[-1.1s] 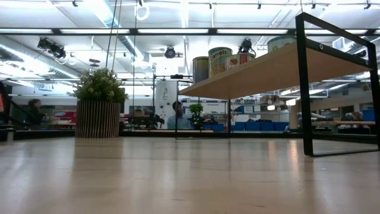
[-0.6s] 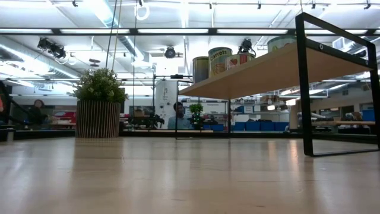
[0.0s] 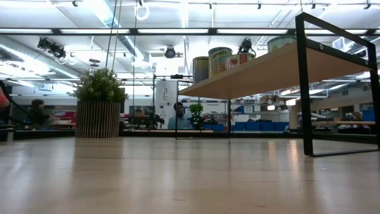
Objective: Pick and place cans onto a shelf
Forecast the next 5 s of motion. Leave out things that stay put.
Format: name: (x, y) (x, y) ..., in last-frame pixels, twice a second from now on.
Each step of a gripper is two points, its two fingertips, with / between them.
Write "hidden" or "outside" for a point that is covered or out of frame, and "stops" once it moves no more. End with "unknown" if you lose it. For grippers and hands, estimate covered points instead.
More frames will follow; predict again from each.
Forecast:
teal tuna can: hidden (141, 57) (184, 47) (238, 35) (258, 41) (258, 55) (257, 59) (257, 62) stops
robot's left gripper: outside (91, 101)/(75, 83) (196, 46)/(204, 29) (233, 41)/(247, 22) (255, 59)/(273, 44) (250, 64)/(268, 49) (257, 45)/(261, 49) (256, 44)/(260, 52) (234, 41)/(239, 43) (205, 40)/(204, 42) (184, 26)/(181, 25)
robot's right gripper: outside outside/(260, 7) outside/(275, 5) (267, 1)/(277, 8) (265, 0)/(276, 8) outside/(275, 8) outside/(275, 8) outside/(276, 10) (300, 26)/(305, 33) (298, 45)/(304, 49) (289, 33)/(297, 41)

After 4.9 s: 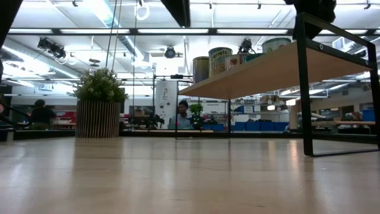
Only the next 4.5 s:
robot's left gripper: (189, 31)/(186, 31) (151, 27)/(148, 23) (122, 21)/(122, 7) (112, 30)/(113, 18) (112, 45)/(112, 43) (106, 49)/(106, 49) (109, 51)/(109, 51) (108, 64)/(108, 64) (107, 71)/(107, 71) (107, 71)/(107, 71)
robot's right gripper: (294, 41)/(302, 47) outside/(278, 17) outside outside/(288, 16) outside/(290, 30) (297, 21)/(292, 44) (300, 55)/(303, 62) (312, 63)/(318, 67) stops

